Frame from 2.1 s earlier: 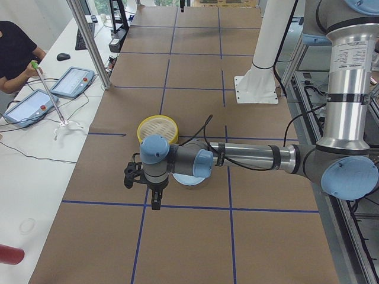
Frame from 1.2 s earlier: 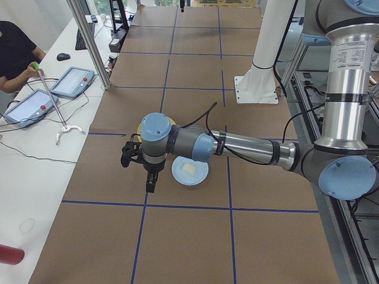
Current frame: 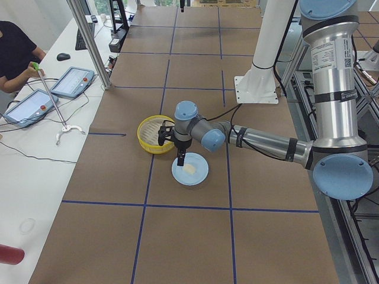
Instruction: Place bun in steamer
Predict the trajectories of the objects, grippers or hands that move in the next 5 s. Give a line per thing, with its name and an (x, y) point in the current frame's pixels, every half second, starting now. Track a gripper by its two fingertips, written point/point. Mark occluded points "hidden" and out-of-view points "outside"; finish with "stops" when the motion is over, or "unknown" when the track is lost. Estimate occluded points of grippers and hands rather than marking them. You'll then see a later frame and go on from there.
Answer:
robot's left gripper: (179, 165)/(181, 149) (185, 176)/(187, 161) (189, 176)/(190, 161) (186, 177)/(188, 162) (186, 176)/(187, 163) (186, 176)/(187, 163) (187, 175)/(188, 164) (187, 173)/(188, 167) (187, 171)/(188, 169) (187, 170)/(188, 167) (188, 167)/(189, 164)

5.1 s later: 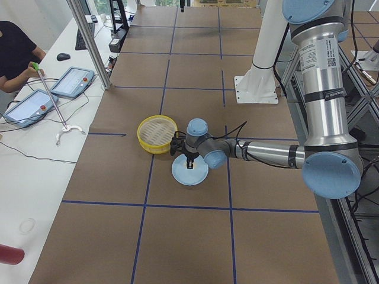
pale bun: (190, 164) (183, 162) (176, 159) (167, 144) (160, 124) (162, 119) (162, 121) (160, 125) (158, 130) stops
robot's left gripper: (188, 166)/(189, 163) (188, 161)/(189, 158) (178, 163)/(179, 160) (165, 149)/(166, 146) (158, 125)/(159, 122) (162, 119)/(162, 116) (161, 124)/(162, 122) (158, 132)/(158, 129) (157, 134)/(157, 130) (156, 136)/(158, 125) (155, 130)/(157, 118)

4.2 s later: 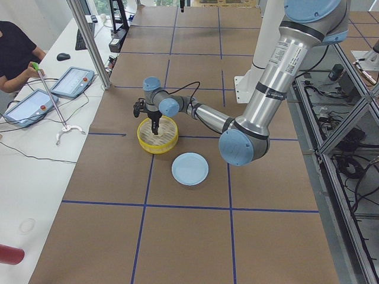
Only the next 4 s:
robot's left gripper: (156, 135)/(157, 129) (156, 136)/(158, 124) (153, 127)/(156, 115) (146, 123)/(151, 110) (137, 152)/(146, 137) (149, 191)/(155, 172) (166, 203)/(170, 182) (165, 206)/(169, 184) (165, 206)/(168, 184)

